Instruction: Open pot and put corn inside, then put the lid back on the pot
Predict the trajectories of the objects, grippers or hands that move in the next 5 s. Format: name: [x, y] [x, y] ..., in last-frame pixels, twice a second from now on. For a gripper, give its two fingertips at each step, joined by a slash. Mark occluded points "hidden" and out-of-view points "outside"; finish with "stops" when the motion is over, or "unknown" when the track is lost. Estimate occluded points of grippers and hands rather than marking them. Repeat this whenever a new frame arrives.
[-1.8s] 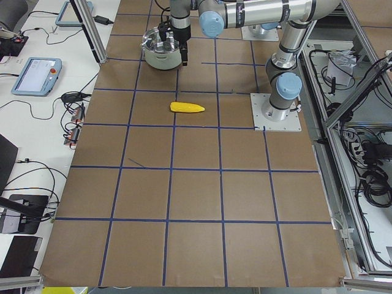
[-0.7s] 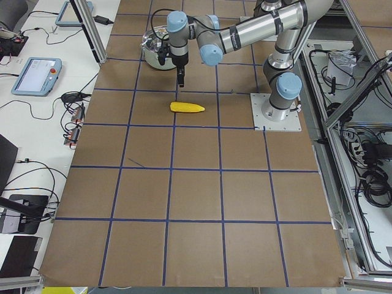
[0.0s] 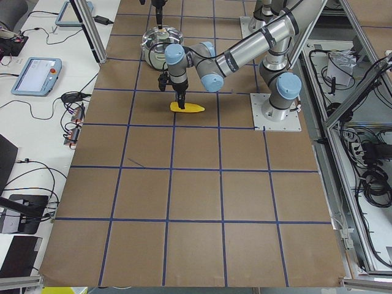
yellow corn cob: [186, 108] [186, 108] [186, 108] [186, 108] [186, 109] [184, 93] [180, 73] [177, 57] [171, 48] [166, 40] [161, 37]
glass pot lid: [162, 40] [162, 40] [162, 40] [162, 39] [162, 39] [160, 28] [158, 15] [157, 6] hidden hidden hidden
right gripper: [182, 109]/[182, 102] [182, 111]/[182, 104] [183, 114]/[183, 106] [183, 114]/[183, 107] [182, 113]/[182, 107] [179, 96]/[179, 91] [176, 76]/[176, 71] [172, 59]/[172, 55] [166, 50]/[166, 46] [161, 41]/[161, 37] [156, 39]/[156, 34]
left gripper: [160, 29]/[160, 24] [160, 32]/[161, 27] [161, 35]/[161, 30] [161, 36]/[162, 32] [162, 36]/[162, 32] [160, 25]/[160, 21] [158, 12]/[158, 9] [157, 3]/[157, 0] outside outside outside

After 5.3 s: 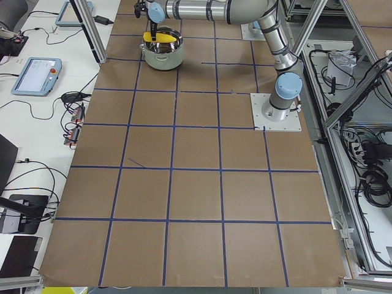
yellow corn cob: [159, 38] [161, 42] [163, 46] stops
glass pot lid: hidden hidden hidden hidden [159, 32] [160, 35] [161, 38] stops
right gripper: [154, 40]/[154, 36] [152, 44]/[153, 38] [150, 47]/[152, 40] [161, 54]/[162, 47] [175, 62]/[175, 56] [178, 62]/[178, 55] [179, 61]/[179, 54] [180, 61]/[180, 54] [181, 61]/[181, 54] [182, 61]/[182, 54] [183, 59]/[183, 53]
left gripper: outside outside outside outside [159, 28]/[159, 25] [160, 33]/[160, 29] [161, 36]/[161, 32] stops

